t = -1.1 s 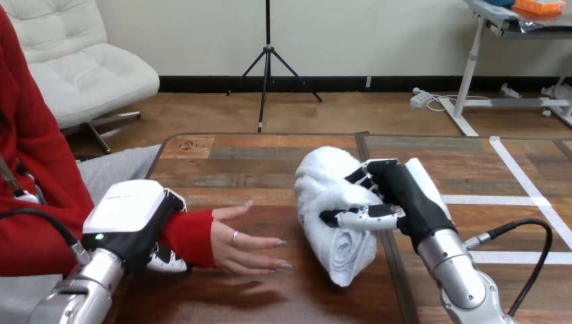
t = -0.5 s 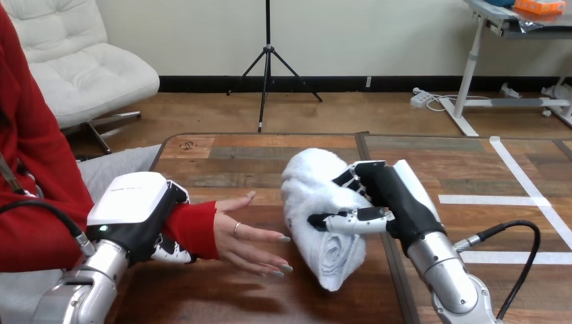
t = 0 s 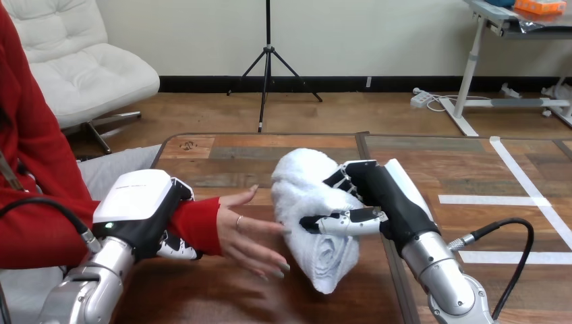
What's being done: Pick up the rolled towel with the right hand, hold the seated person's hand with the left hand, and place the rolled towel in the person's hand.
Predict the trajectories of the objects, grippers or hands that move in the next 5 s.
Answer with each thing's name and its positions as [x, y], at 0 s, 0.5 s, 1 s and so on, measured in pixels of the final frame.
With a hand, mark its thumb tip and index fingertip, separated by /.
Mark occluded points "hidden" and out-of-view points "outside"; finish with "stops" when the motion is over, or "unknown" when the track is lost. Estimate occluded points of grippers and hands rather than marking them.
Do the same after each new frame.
rolled white towel: [315, 217] [310, 213] [306, 209] [302, 205] [302, 198] [303, 190] [303, 185] [304, 185] [307, 189] [314, 181] [322, 175]
left robot hand: [199, 255]/[193, 206] [206, 243]/[199, 193] [212, 231]/[205, 180] [218, 218]/[211, 167] [220, 212]/[213, 161] [223, 206]/[215, 155] [225, 202]/[218, 149] [226, 206]/[221, 149] [231, 209]/[229, 147] [243, 202]/[234, 141] [250, 200]/[238, 136]
right robot hand: [300, 222]/[322, 183] [296, 220]/[317, 180] [291, 218]/[312, 176] [286, 216]/[307, 172] [287, 208]/[308, 163] [287, 201]/[309, 155] [288, 195]/[310, 148] [289, 195]/[311, 148] [291, 194]/[314, 149] [302, 182]/[321, 138] [306, 170]/[327, 129]
person's hand: [257, 186]/[290, 231] [263, 171]/[292, 226] [268, 156]/[294, 220] [273, 141]/[296, 215] [274, 135]/[296, 206] [275, 129]/[295, 198] [276, 124]/[295, 191] [275, 121]/[296, 191] [280, 118]/[301, 195] [293, 115]/[308, 175] [299, 110]/[311, 165]

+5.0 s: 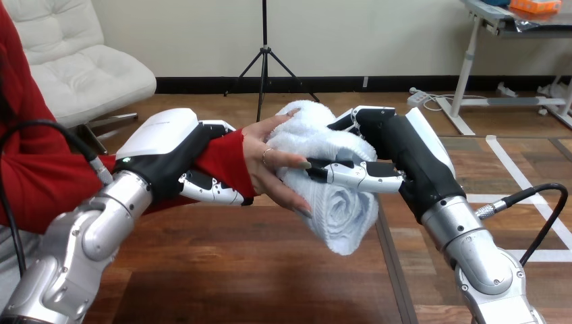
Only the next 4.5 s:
rolled white towel: [322, 175] [327, 174] [331, 172] [336, 170] [325, 178] [315, 187] [301, 195] [275, 195] [249, 190] [198, 174]
left robot hand: [250, 200]/[238, 136] [261, 193]/[246, 133] [272, 186]/[254, 130] [283, 179]/[263, 127] [277, 193]/[259, 139] [271, 204]/[255, 147] [264, 204]/[248, 146] [253, 199]/[236, 137] [246, 210]/[218, 140] [243, 227]/[210, 153]
right robot hand: [306, 170]/[327, 129] [323, 158]/[340, 125] [340, 147]/[353, 121] [357, 135]/[366, 117] [356, 149]/[350, 125] [354, 161]/[333, 134] [354, 169]/[322, 144] [362, 177]/[325, 152] [374, 186]/[334, 166] [398, 201]/[344, 182]
person's hand: [299, 110]/[311, 165] [296, 118]/[312, 154] [293, 126]/[312, 143] [290, 134]/[313, 132] [277, 147]/[305, 150] [265, 160]/[299, 177] [256, 169]/[293, 217] [235, 185]/[289, 241] [222, 185]/[270, 235] [181, 175]/[226, 216]

